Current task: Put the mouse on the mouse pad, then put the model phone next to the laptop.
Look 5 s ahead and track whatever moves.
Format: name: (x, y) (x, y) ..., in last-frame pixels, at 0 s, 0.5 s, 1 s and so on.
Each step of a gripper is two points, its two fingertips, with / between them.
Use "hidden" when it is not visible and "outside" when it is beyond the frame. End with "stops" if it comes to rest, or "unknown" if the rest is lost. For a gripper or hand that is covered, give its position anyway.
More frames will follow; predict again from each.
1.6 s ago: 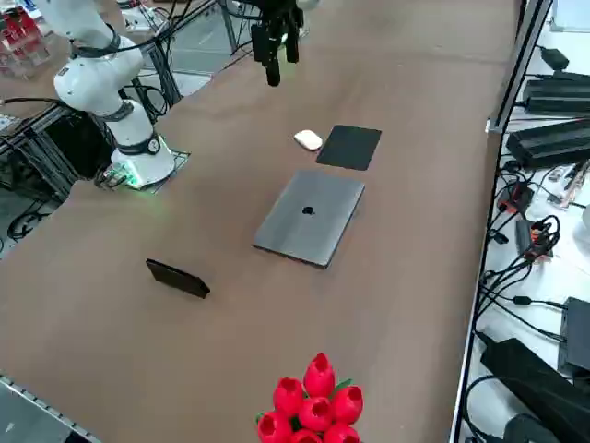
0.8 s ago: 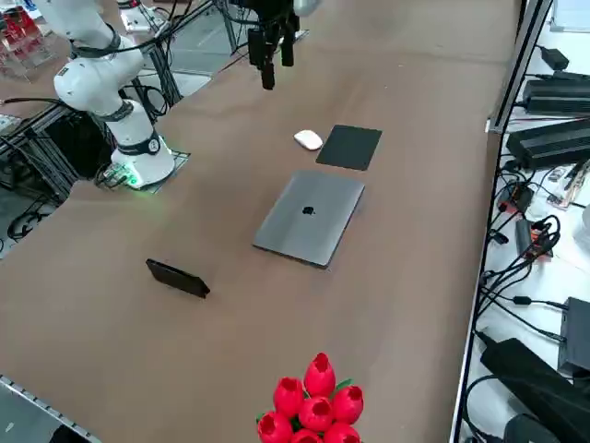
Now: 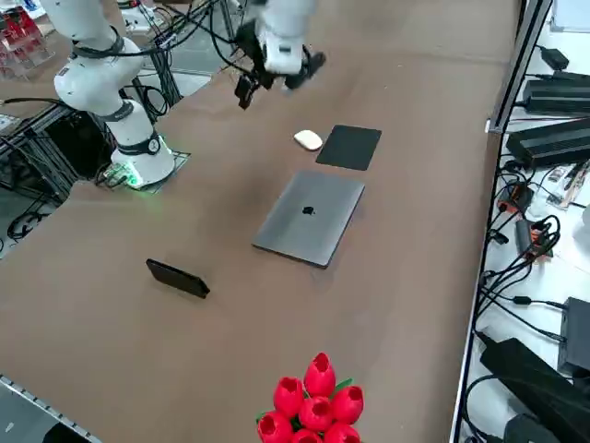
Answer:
white computer mouse: (308, 139) (308, 139) (308, 139) (308, 139) (308, 139) (308, 139) (308, 139) (310, 136) (315, 130) (324, 126) (345, 129)
gripper: (244, 106)/(268, 86) (276, 122)/(302, 108) (292, 130)/(316, 118) (299, 139)/(322, 127) (299, 142)/(322, 130) (298, 144)/(321, 133) (298, 144)/(321, 133) (297, 147)/(319, 136) (301, 145)/(320, 136) (315, 129)/(332, 119) (341, 134)/(354, 121)

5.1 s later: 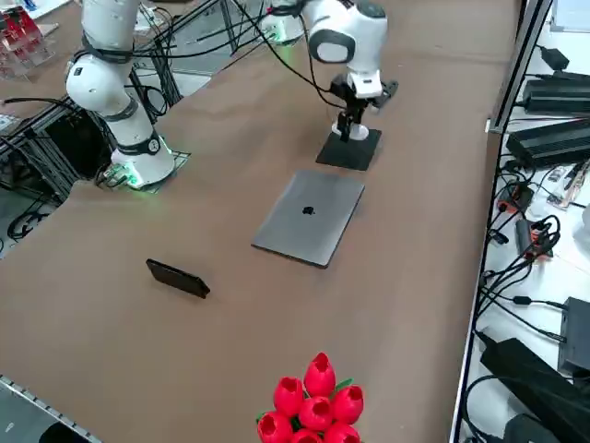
white computer mouse: (350, 130) (351, 136) (351, 140) (351, 143) stops
gripper: (345, 140)/(357, 127) (349, 147)/(357, 133) (348, 148)/(356, 134) (348, 151)/(357, 138) (350, 148)/(360, 131) (338, 120)/(354, 102) (278, 172)/(305, 155) (200, 250)/(227, 223) (162, 281)/(189, 254) (159, 287)/(186, 260) (162, 292)/(179, 273)

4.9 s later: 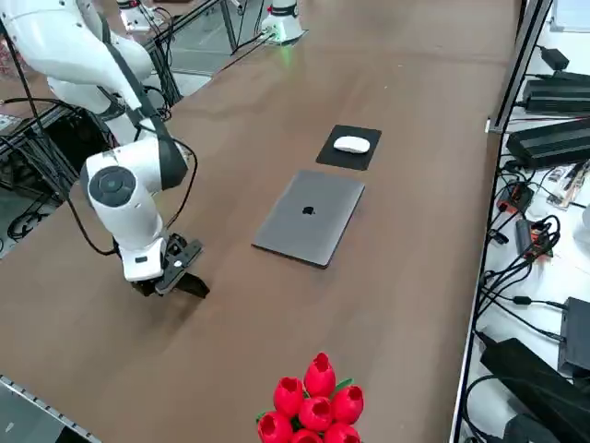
dark green model phone: (178, 278) (189, 273) (208, 266) (250, 257) (265, 259) (271, 264) (272, 269) (271, 275) stops
gripper: (159, 293)/(181, 270) (173, 284)/(177, 279) (206, 264)/(209, 259) (248, 252)/(251, 246) (264, 267)/(267, 261) (268, 266)/(271, 260) (268, 269)/(271, 259) (260, 293)/(271, 256) (229, 279)/(245, 237) (256, 170)/(271, 136) (300, 102)/(314, 77)

